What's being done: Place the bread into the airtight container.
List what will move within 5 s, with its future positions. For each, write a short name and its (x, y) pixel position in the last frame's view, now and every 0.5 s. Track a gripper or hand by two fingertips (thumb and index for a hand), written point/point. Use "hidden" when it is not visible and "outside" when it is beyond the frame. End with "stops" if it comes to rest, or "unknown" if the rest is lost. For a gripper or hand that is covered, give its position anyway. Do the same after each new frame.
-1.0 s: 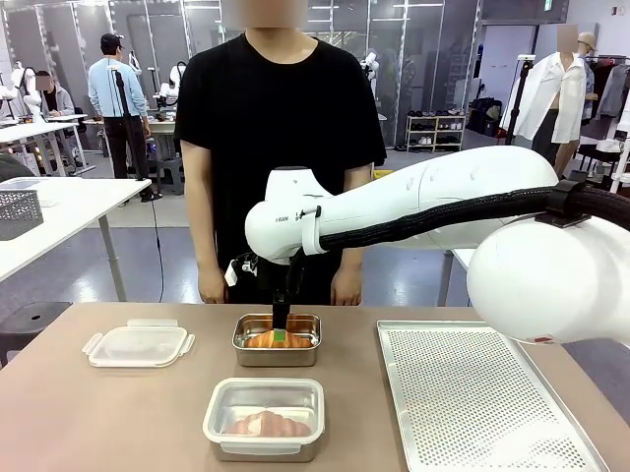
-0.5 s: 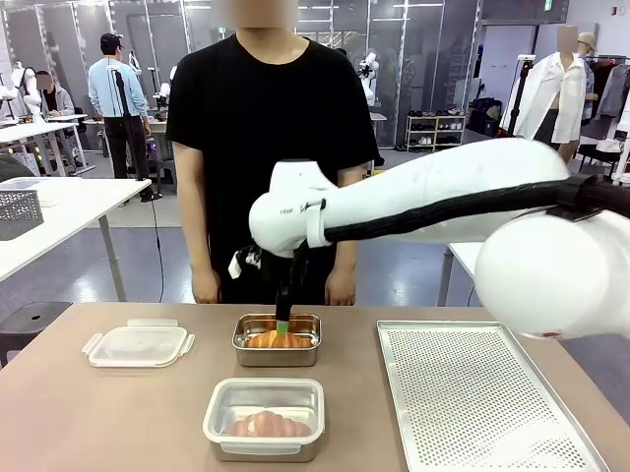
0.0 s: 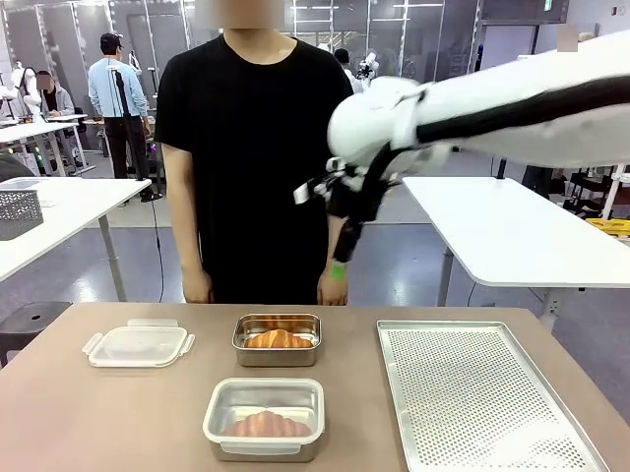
clear plastic lid with white rim: (139, 345) (146, 337) (181, 318) (244, 302) (275, 320) (278, 328) stops
human hand on the left: (212, 299)/(205, 306) (200, 293)/(189, 300) (201, 300)/(180, 310) (225, 297)/(210, 310) (239, 319)/(225, 335) (246, 325)/(220, 356) (265, 305)/(252, 342) (274, 304)/(250, 354) (248, 340)/(249, 367) (199, 286)/(201, 303) (216, 299)/(209, 308)
human hand on the right: (319, 300)/(325, 308) (302, 298)/(308, 306) (291, 296)/(296, 304) (302, 295)/(310, 305) (311, 324)/(326, 338) (285, 310)/(279, 340) (283, 304)/(271, 334) (278, 302)/(274, 334) (288, 337)/(294, 358) (411, 256)/(428, 268) outside
robot's right gripper: (351, 259)/(340, 274) (479, 226)/(462, 234) (592, 171)/(561, 178) (610, 133)/(569, 143) (615, 124)/(575, 133) stops

